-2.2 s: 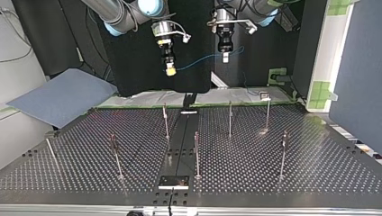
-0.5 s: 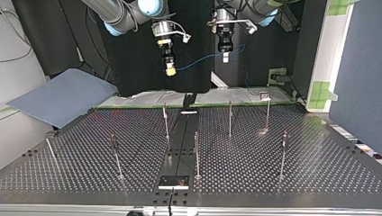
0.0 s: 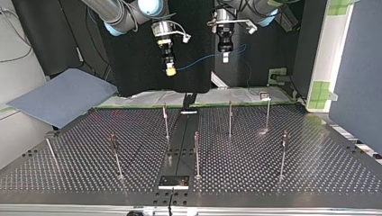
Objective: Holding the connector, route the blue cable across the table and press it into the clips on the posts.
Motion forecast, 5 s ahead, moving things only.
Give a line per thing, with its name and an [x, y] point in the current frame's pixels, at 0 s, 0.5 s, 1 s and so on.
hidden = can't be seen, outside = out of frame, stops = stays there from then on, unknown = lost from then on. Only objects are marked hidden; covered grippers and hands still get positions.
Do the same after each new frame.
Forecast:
robot's right gripper: [172, 71] [172, 71] [172, 71] [172, 71] [172, 71] [172, 71] [172, 71] [172, 71] [172, 71] [180, 65] [180, 60]

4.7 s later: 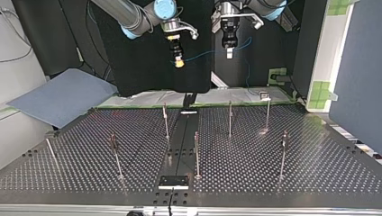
blue cable with connector: [227, 51] [226, 51] [225, 67] [233, 72] [240, 77] [250, 86] [267, 99] [275, 108] [281, 117] [284, 128] [284, 134]
robot's left gripper: [229, 57] [227, 57] [230, 73] [245, 75] [257, 81] [269, 91] [292, 105] [296, 116] [310, 125] [308, 138] [311, 147]
robot's right gripper: [180, 62] [183, 66] [189, 77] [194, 92] [203, 93] [209, 100] [213, 112] [224, 122] [229, 125] [232, 133] [229, 135]

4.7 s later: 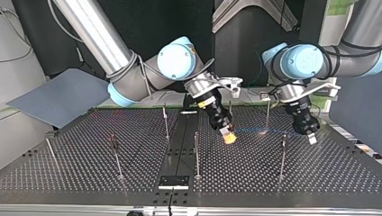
blue cable with connector: [285, 132] [283, 135] [280, 137] [277, 138] [274, 137] [272, 135] [271, 135] stops
robot's left gripper: [313, 142] [307, 149] [310, 156] [310, 156] [306, 145] [296, 129] [296, 125] [291, 120] [278, 124] [272, 132] [268, 145]
robot's right gripper: [230, 134] [228, 136] [227, 141] [224, 142] [218, 143] [217, 141] [214, 142] stops

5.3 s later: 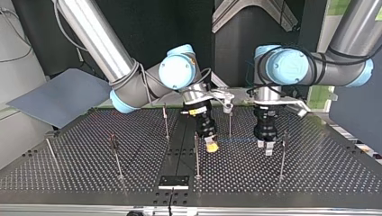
blue cable with connector: [270, 138] [270, 136] [271, 134] [270, 126] [265, 111] [262, 106] [259, 105] [255, 104] [254, 107] stops
robot's left gripper: [265, 151] [262, 152] [260, 150] [264, 134] [265, 116] [261, 113] [253, 108] [246, 107] [245, 112] [247, 122] [248, 124]
robot's right gripper: [213, 143] [213, 143] [214, 142] [217, 136] [217, 130] [217, 112] [214, 106] [210, 104] [206, 105] [202, 111] [198, 114]

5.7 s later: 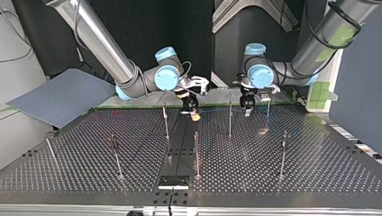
blue cable with connector: [251, 108] [250, 106] [249, 106] [249, 106] [247, 106] [246, 106] [246, 106] [246, 106] [244, 106] [240, 106] [234, 111]
robot's left gripper: [246, 112] [241, 102] [236, 98] [226, 98] [216, 101] [211, 111] [211, 115] [211, 116] [211, 114] [213, 118] [217, 125]
robot's right gripper: [197, 114] [196, 114] [197, 113] [195, 113] [190, 113] [189, 114] [190, 114] [189, 114] [187, 119] [181, 124] [173, 131]

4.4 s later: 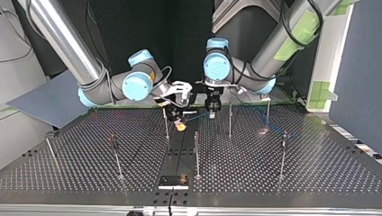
blue cable with connector: [241, 105] [235, 109] [228, 122] [225, 124] [224, 128] [220, 134] [217, 135] [214, 132] [212, 128] [210, 127] [208, 127]
robot's left gripper: [212, 117] [216, 123] [221, 136] [217, 136] [218, 144] [219, 156] [219, 156] [217, 144] [211, 129] [194, 121] [177, 121]
robot's right gripper: [182, 123] [175, 129] [169, 134] [164, 137] [162, 139] [153, 144] [149, 146] [142, 147] [139, 148] [137, 148] [134, 147]

